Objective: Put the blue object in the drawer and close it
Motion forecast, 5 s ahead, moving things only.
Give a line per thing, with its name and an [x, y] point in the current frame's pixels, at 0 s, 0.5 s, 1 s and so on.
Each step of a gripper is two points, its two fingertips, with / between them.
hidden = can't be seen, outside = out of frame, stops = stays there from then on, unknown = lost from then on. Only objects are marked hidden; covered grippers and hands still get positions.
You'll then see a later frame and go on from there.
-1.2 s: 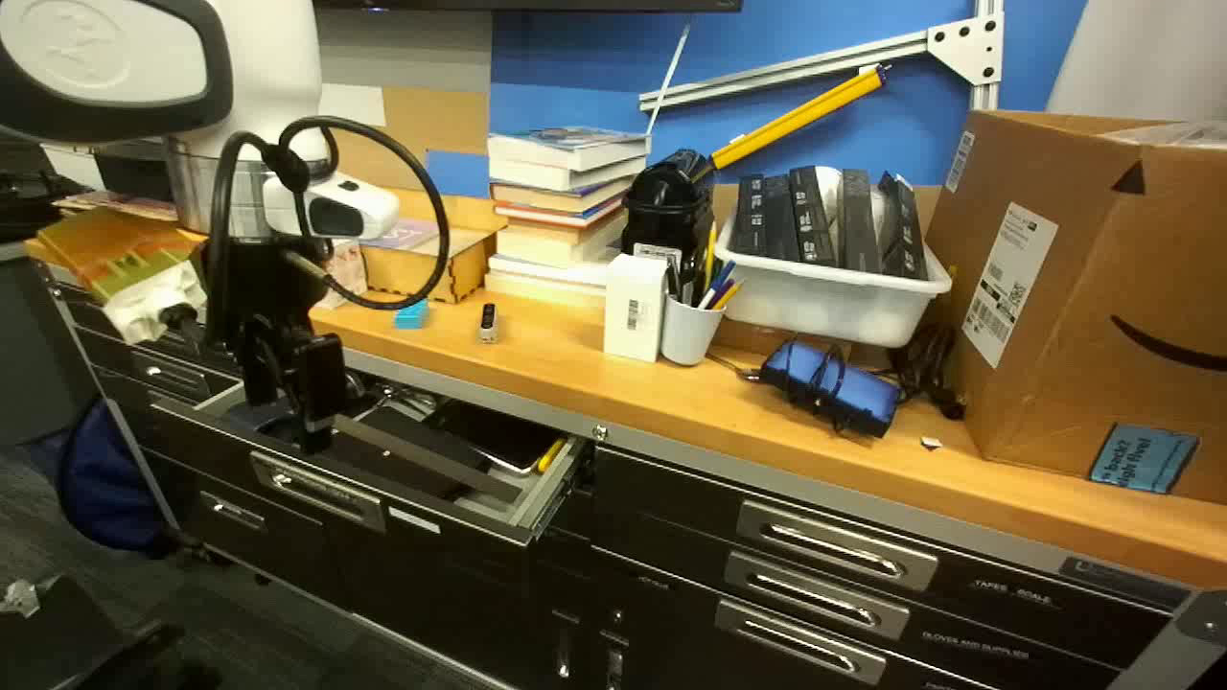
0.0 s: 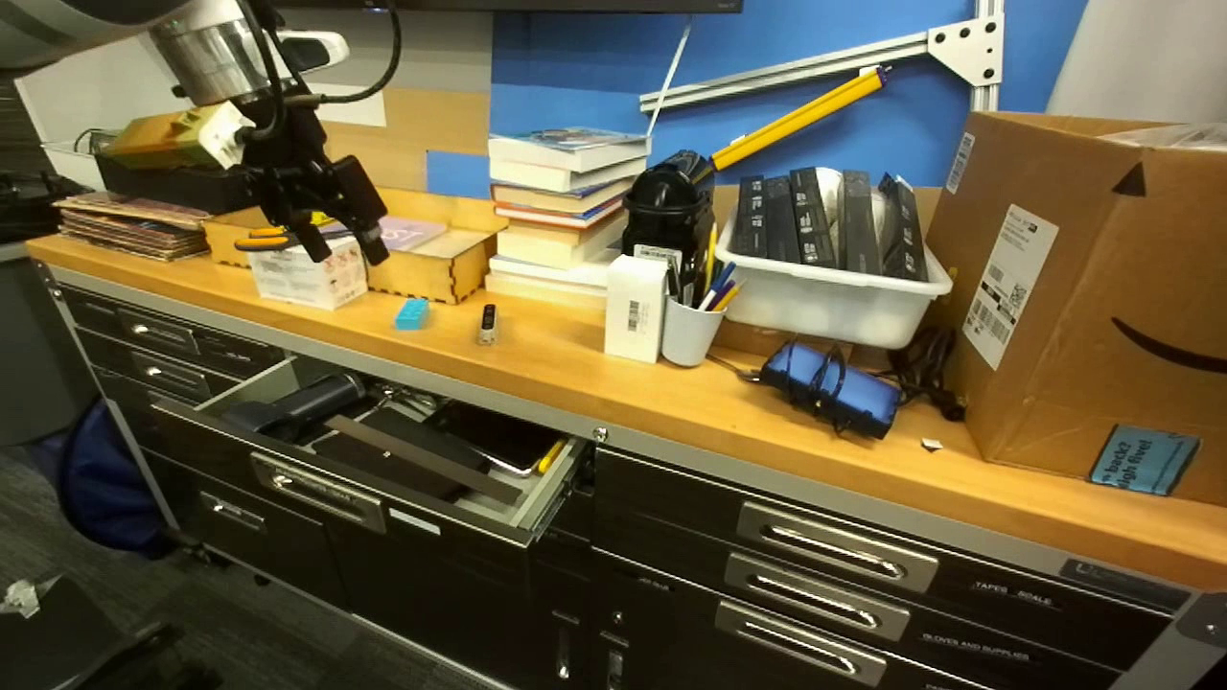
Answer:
blue toy brick: [410, 314] [410, 314] [408, 314] [406, 315] [382, 354] [350, 418] [372, 452] [372, 452] [372, 452] [386, 442] hidden
black drawer with silver handle: [368, 462] [368, 462] [368, 462] [368, 462] [368, 462] [368, 462] [368, 462] [368, 462] [368, 462] [382, 453] [418, 435]
gripper: [381, 260]/[328, 259] [408, 290]/[361, 294] [418, 315]/[376, 316] [426, 314]/[408, 314] [398, 341]/[378, 340] [357, 416]/[337, 416] [358, 421]/[321, 421] [320, 452]/[261, 443] [315, 503]/[254, 503] [353, 513]/[315, 511] [404, 457]/[382, 451]

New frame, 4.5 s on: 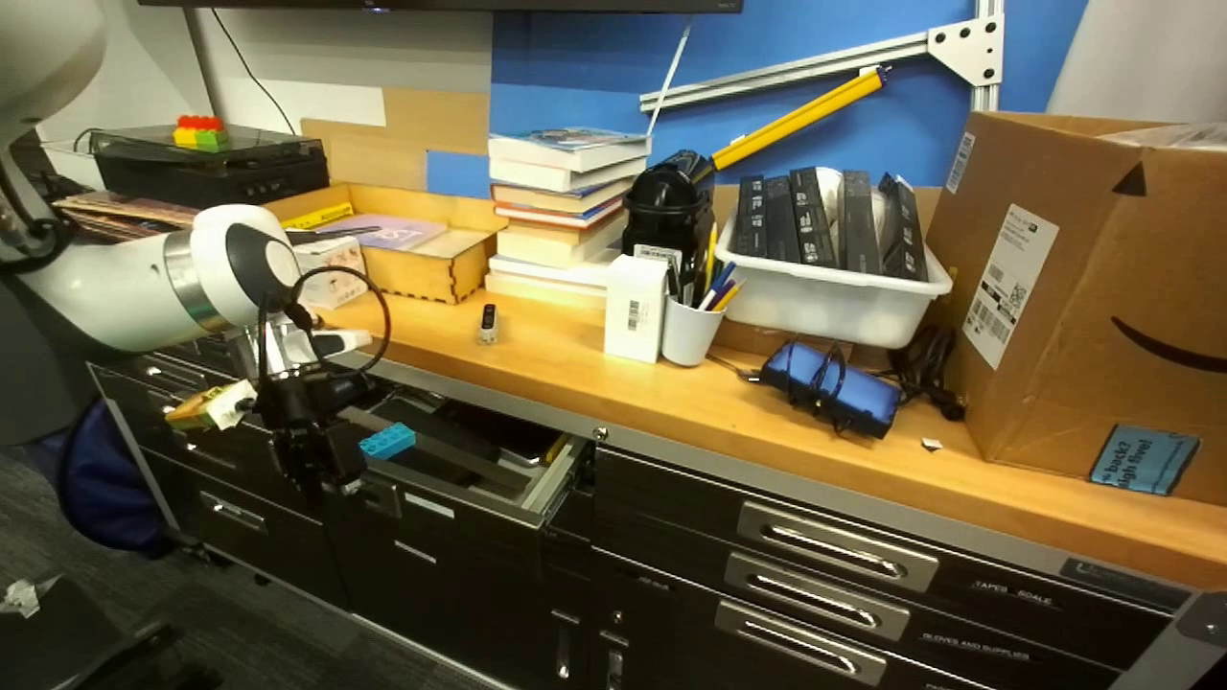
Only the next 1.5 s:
black drawer with silver handle: [383, 452] [421, 434] [433, 427] [433, 427]
gripper: [355, 511]/[319, 509] [407, 453]/[385, 447] [414, 435]/[396, 428] [365, 383]/[340, 374]

